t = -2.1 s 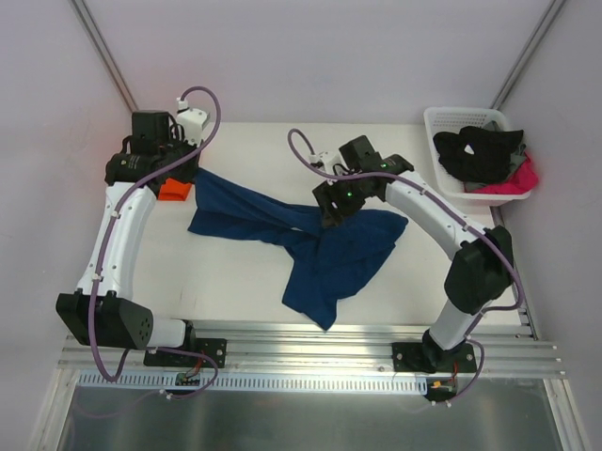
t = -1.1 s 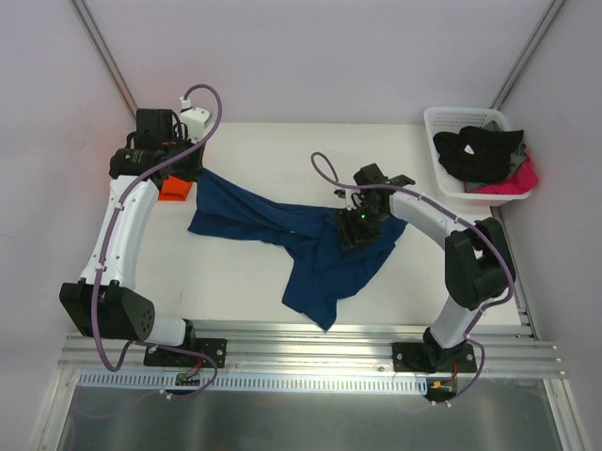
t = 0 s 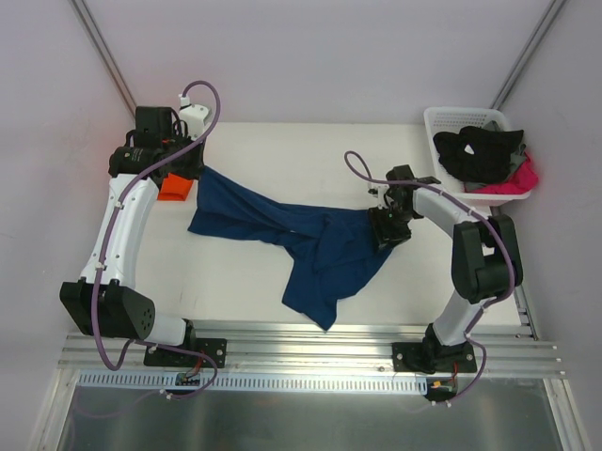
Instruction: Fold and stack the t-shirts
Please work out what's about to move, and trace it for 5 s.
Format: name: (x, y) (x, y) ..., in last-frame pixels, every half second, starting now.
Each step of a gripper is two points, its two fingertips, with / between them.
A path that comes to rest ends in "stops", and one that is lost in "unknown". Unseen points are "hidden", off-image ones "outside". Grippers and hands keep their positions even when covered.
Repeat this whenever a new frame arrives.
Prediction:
navy blue printed t-shirt: (303, 240) (303, 240) (303, 240) (303, 240) (303, 240) (302, 239) (302, 239) (302, 232) (305, 222) (322, 217) (347, 210)
robot's left gripper: (202, 168)/(203, 168) (202, 168)/(203, 168) (202, 168)/(203, 168) (202, 168)/(203, 168) (201, 166)/(202, 167) (201, 167)/(202, 167) (201, 164)/(202, 164) (200, 160)/(201, 160) (188, 138)/(189, 138) (147, 162)/(148, 163) (169, 147)/(170, 147)
robot's right gripper: (375, 251)/(387, 248) (374, 246)/(383, 244) (372, 246)/(384, 243) (360, 255)/(370, 252) (364, 248)/(374, 245) (368, 249)/(378, 247) (375, 251)/(377, 251) (379, 232)/(379, 232) (421, 181)/(421, 181) (480, 181)/(480, 181) (530, 139)/(530, 139)

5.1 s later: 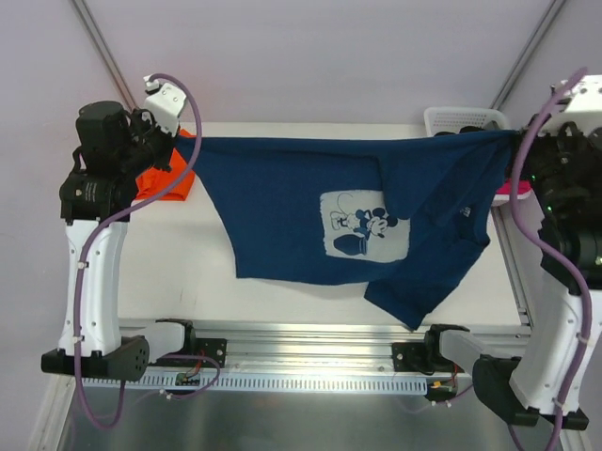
navy blue printed t-shirt: (354, 209) (332, 202) (322, 218) (325, 207) (336, 160) (336, 150) (329, 167) (322, 184) (315, 201) stops
robot's left gripper: (172, 136)/(173, 137) (152, 120)/(153, 121) (124, 133)/(125, 134) (157, 129)/(158, 130) (169, 103)/(170, 104) (133, 114)/(134, 115) (151, 110)/(152, 111) (200, 141)/(201, 142) (208, 135)/(208, 135) (208, 141)/(209, 141) (212, 133)/(212, 133)
robot's right gripper: (515, 134)/(515, 134) (495, 152)/(495, 152) (518, 170)/(518, 170) (498, 146)/(498, 146) (482, 115)/(482, 115) (513, 148)/(513, 148) (524, 135)/(524, 135) (438, 143)/(438, 143) (408, 158)/(408, 158) (408, 154)/(408, 154) (407, 152)/(407, 152)

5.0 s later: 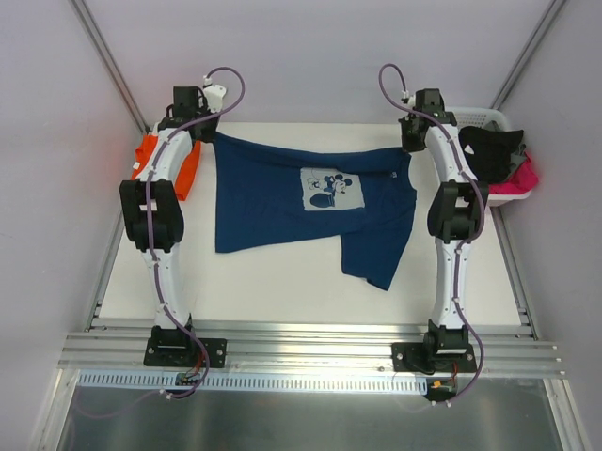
robot's left gripper: (212, 133)/(212, 133) (213, 130)/(214, 130) (220, 135)/(221, 135) stops
robot's right gripper: (407, 152)/(407, 152) (398, 135)/(410, 133) (383, 153)/(395, 153) (379, 170)/(386, 171) (387, 171)/(394, 172) (389, 167)/(396, 167) (387, 168)/(393, 169) (383, 175)/(389, 177) (384, 175)/(390, 177) (387, 175)/(393, 176) (389, 172)/(391, 172)

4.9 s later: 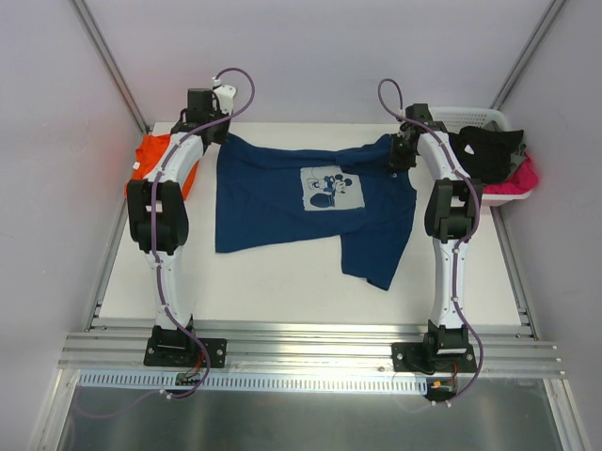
robot's right gripper: (389, 172)/(391, 172) (388, 171)/(396, 173) (389, 174)/(392, 175) (390, 173)/(390, 173) (378, 175)/(390, 178) (381, 175)/(390, 178) (389, 173)/(390, 173) (388, 172)/(388, 172) (396, 157)/(396, 157) (402, 149)/(402, 149) (407, 131)/(407, 131)

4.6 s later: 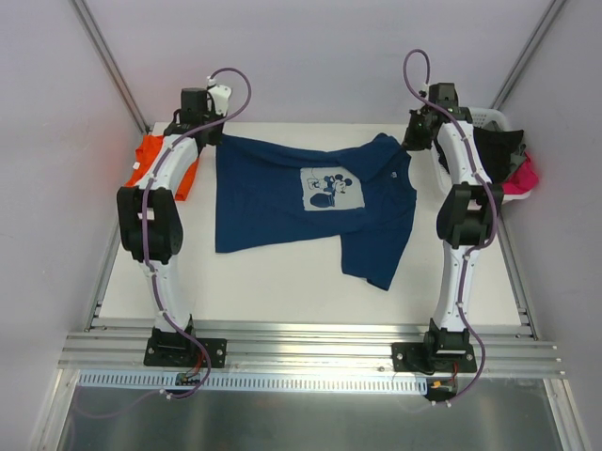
navy blue printed t-shirt: (315, 197) (317, 198) (319, 201) (318, 204) (319, 205) (319, 205) (320, 206) (320, 206) (320, 206) (320, 206) (320, 214)
robot's left gripper: (217, 134)/(218, 134) (214, 139)/(215, 139) (211, 145)/(211, 145) (212, 157)/(213, 157) (219, 164)/(220, 165) (223, 169)/(223, 169) (205, 148)/(227, 155) (223, 163)/(243, 166) (250, 187)/(266, 185) (256, 202)/(272, 199) (257, 214)/(272, 208)
robot's right gripper: (402, 149)/(402, 149) (408, 129)/(408, 129) (407, 133)/(407, 133) (404, 159)/(404, 159) (403, 177)/(403, 177) (403, 184)/(403, 184) (400, 172)/(409, 175) (403, 160)/(413, 161) (388, 148)/(401, 151) (369, 173)/(381, 179) (368, 193)/(380, 200)

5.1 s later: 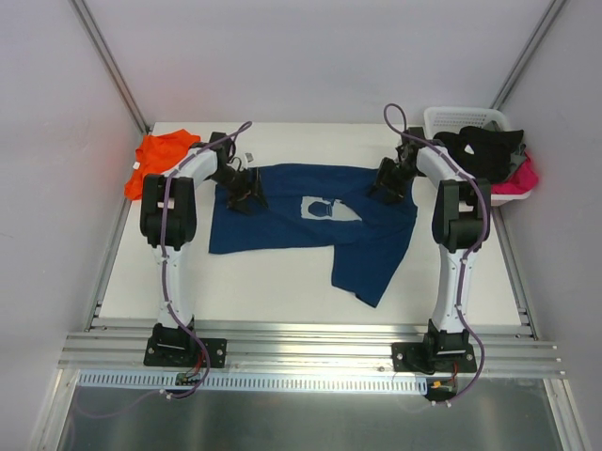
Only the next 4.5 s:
navy blue printed t-shirt: (320, 217) (320, 217) (320, 217) (320, 217) (323, 215) (334, 209) stops
robot's left gripper: (252, 213)/(267, 207) (245, 182)/(259, 177) (239, 178)/(254, 175) (240, 178)/(255, 175) (244, 186)/(258, 183) (247, 192)/(261, 190) (227, 162)/(239, 162) (225, 171)/(233, 171) (230, 170)/(235, 170) (232, 168)/(233, 168)
robot's right gripper: (368, 197)/(381, 204) (379, 176)/(391, 181) (403, 158)/(415, 161) (402, 171)/(410, 174) (407, 171)/(407, 171) (420, 154)/(420, 154) (419, 155)/(419, 155) (417, 156)/(417, 156) stops

